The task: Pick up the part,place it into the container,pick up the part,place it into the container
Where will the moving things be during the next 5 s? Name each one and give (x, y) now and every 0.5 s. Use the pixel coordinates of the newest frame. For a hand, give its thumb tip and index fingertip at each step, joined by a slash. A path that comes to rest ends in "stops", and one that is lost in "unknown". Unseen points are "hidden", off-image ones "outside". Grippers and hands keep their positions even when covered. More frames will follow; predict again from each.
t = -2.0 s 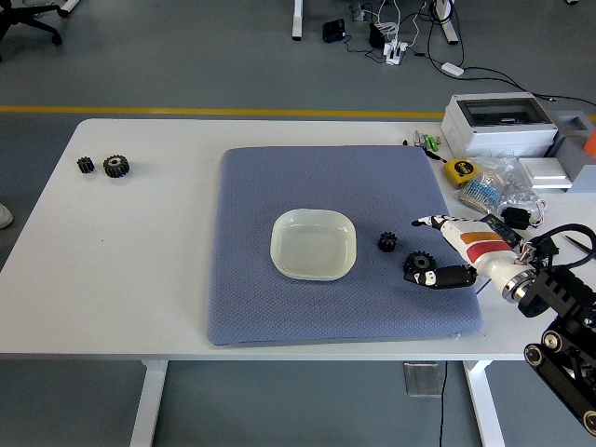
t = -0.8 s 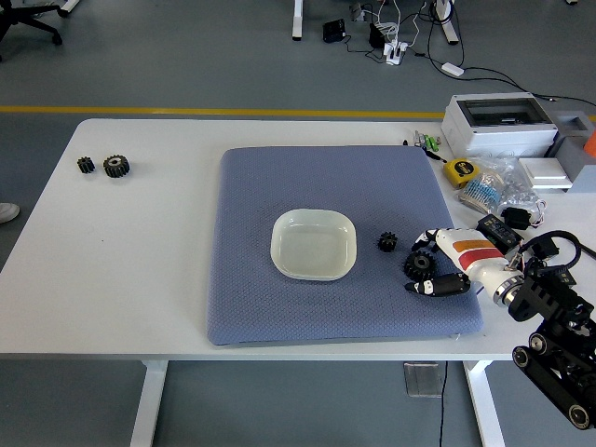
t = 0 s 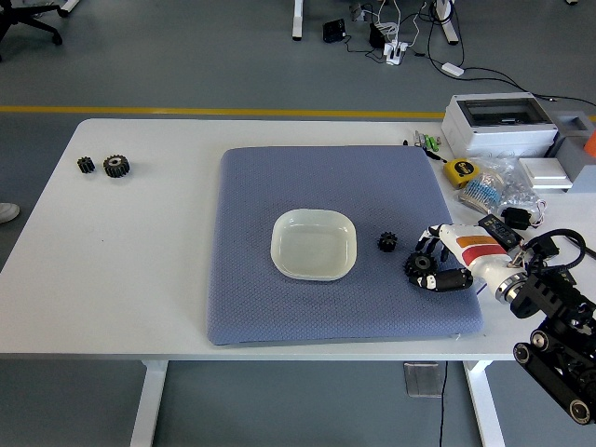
large black gear: (420, 265) (422, 267) (420, 263) (426, 279) (425, 277) (425, 277) (426, 277) (426, 276) (420, 259) (375, 243) (335, 245)
white and black robot hand: (410, 279)/(417, 250) (411, 278)/(420, 255) (406, 269)/(418, 248) (408, 261)/(418, 244) (417, 275)/(417, 244) (411, 305)/(403, 250) (421, 294)/(417, 264) (422, 293)/(418, 263) (417, 277)/(412, 245) (374, 263)/(364, 229) (337, 264)/(325, 231)

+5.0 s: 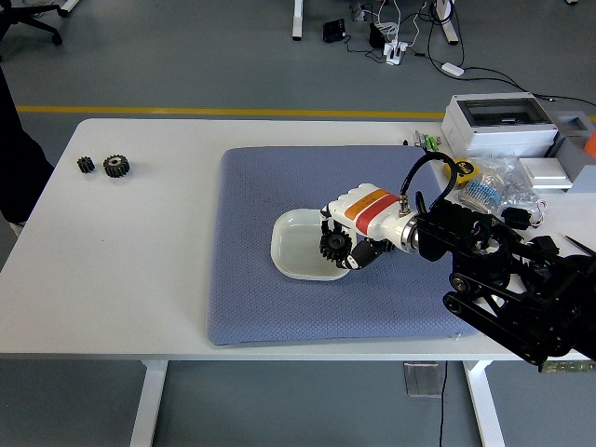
large black gear: (335, 245) (324, 248) (317, 253) stops
small black gear: (387, 242) hidden (387, 242) (387, 242) (387, 242) (387, 242) (387, 242) (390, 244) (387, 232) (366, 218) (337, 230)
white and black robot hand: (337, 264)/(325, 231) (324, 266)/(316, 234) (319, 261)/(299, 213) (342, 245)/(318, 184) (369, 243)/(355, 191) (379, 255)/(374, 217) (385, 255)/(384, 230) (389, 255)/(388, 233) (386, 241)/(384, 221) (368, 224)/(358, 208) (342, 234)/(327, 221)

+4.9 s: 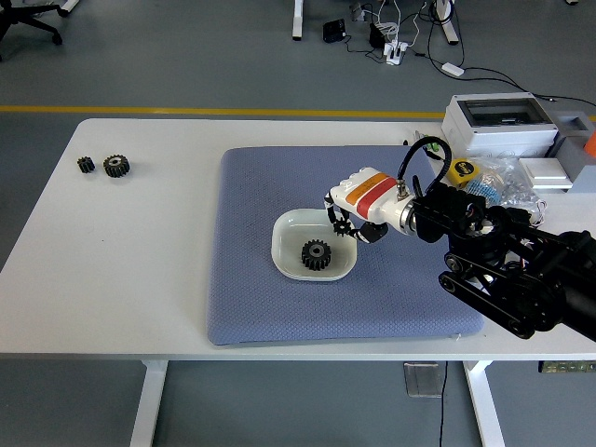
small black gear: (343, 227) (320, 240) (318, 251) stops
white and black robot hand: (346, 231)/(332, 219) (327, 245)/(310, 232) (327, 259)/(306, 244) (330, 254)/(312, 233) (333, 242)/(315, 201) (373, 197)/(370, 148) (471, 132)/(488, 92) (554, 116)/(551, 114) (589, 157)/(568, 160) outside outside

